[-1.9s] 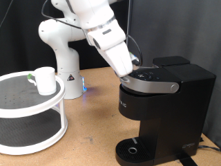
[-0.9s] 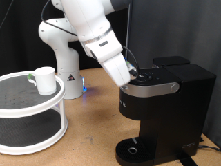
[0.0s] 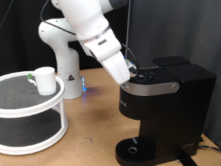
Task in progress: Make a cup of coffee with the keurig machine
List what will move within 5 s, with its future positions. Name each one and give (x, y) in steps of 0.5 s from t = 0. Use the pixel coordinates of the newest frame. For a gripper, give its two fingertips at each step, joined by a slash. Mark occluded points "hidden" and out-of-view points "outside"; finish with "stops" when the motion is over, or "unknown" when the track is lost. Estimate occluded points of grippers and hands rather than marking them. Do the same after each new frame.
robot gripper: (123, 84)/(122, 82) (124, 79)/(122, 78) (124, 76)/(123, 75) (125, 61)/(124, 60) (124, 51)/(123, 51) (119, 48)/(119, 47) (109, 45)/(110, 43) (99, 41)/(99, 39) (88, 36)/(89, 34) (83, 35)/(85, 32) (72, 30)/(74, 28)

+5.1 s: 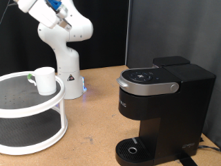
robot gripper: (70, 29)/(71, 27) (60, 24)/(62, 22) (50, 25)/(51, 22) (35, 23)/(37, 21) (25, 22)/(27, 19) (24, 24)/(26, 22) (26, 32)/(28, 30) (27, 42)/(29, 39) (26, 52)/(29, 49) (23, 62)/(31, 56) (25, 70)/(34, 62)

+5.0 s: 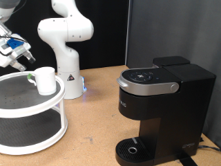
white mug with green-taped handle: (45, 81) (45, 81) (45, 81) (45, 81) (44, 81) (44, 70) (42, 56) (45, 55) (58, 62) (72, 70) (77, 74)
robot gripper: (25, 70)/(34, 62) (27, 77)/(36, 68) (29, 78)/(35, 71) (30, 79)/(35, 74) (32, 78)/(34, 76) (31, 68)/(33, 66) (29, 54)/(31, 52) (31, 53)/(34, 50) (44, 60)/(46, 57) (58, 67)/(60, 64) (63, 71)/(65, 68)

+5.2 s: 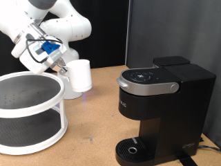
white mug with green-taped handle: (79, 76) (84, 87) (88, 97) (91, 106) (94, 114) (99, 118) (107, 122) (114, 125) (122, 126) (128, 127) (129, 133)
robot gripper: (65, 73)/(67, 70) (70, 83)/(73, 80) (75, 93)/(77, 91) (79, 103)/(81, 100) (82, 110)/(84, 107) (87, 115)/(89, 112) (94, 119)/(97, 115) (102, 122)/(105, 118) (110, 123)/(112, 120) (116, 124)/(119, 121) (117, 130)/(120, 126)

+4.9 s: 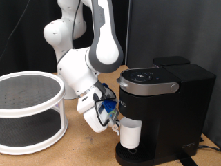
white mug with green-taped handle: (129, 132) (129, 136) stops
robot gripper: (117, 129)/(120, 125) (116, 133)/(119, 129) (115, 136)/(119, 126) (111, 134)/(116, 120) (101, 122)/(107, 108) (98, 109)/(104, 96) (100, 97)/(106, 85) (102, 83)/(108, 73) (105, 60)/(110, 51) (108, 41)/(113, 35) (115, 41)/(116, 34)

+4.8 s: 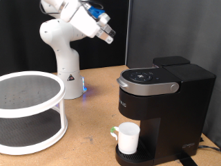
robot gripper: (112, 41)/(114, 35) (121, 39)/(118, 33) (131, 37)/(122, 30) (140, 35)/(127, 28) (149, 36)/(134, 29) (152, 44)/(138, 37) (148, 57)/(138, 50) (146, 66)/(140, 62) (145, 71)/(142, 70) (143, 76)/(140, 74) (142, 78)/(139, 76)

